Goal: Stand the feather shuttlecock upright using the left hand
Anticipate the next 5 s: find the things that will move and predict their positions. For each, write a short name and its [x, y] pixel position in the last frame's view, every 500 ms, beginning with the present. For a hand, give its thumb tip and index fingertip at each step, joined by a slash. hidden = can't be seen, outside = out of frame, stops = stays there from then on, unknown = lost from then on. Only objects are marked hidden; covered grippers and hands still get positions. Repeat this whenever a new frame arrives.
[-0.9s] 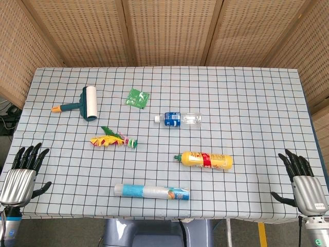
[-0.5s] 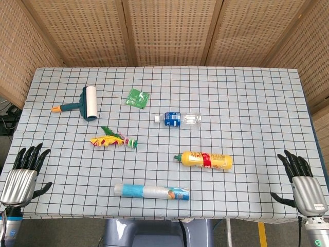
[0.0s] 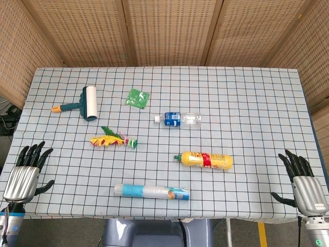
colorful feather shuttlecock: [114, 139] [114, 139] [114, 139] [114, 139] [114, 139] [114, 141] [113, 138] [111, 134] [105, 130] [103, 134] [102, 142]
left hand: [54, 181]/[52, 149] [63, 165]/[65, 138] [78, 154]/[81, 132] [93, 150]/[96, 131] [100, 150]/[104, 132] [102, 150]/[107, 136] [100, 144]/[104, 132] [99, 137]/[103, 126] [97, 130]/[102, 119] [96, 133]/[101, 123] [98, 141]/[103, 131]
right hand: [271, 193]/[279, 154] [272, 193]/[279, 154] [274, 192]/[282, 153] [275, 192]/[284, 152] [277, 191]/[286, 152] [277, 191]/[286, 152] [277, 191]/[287, 152] stops

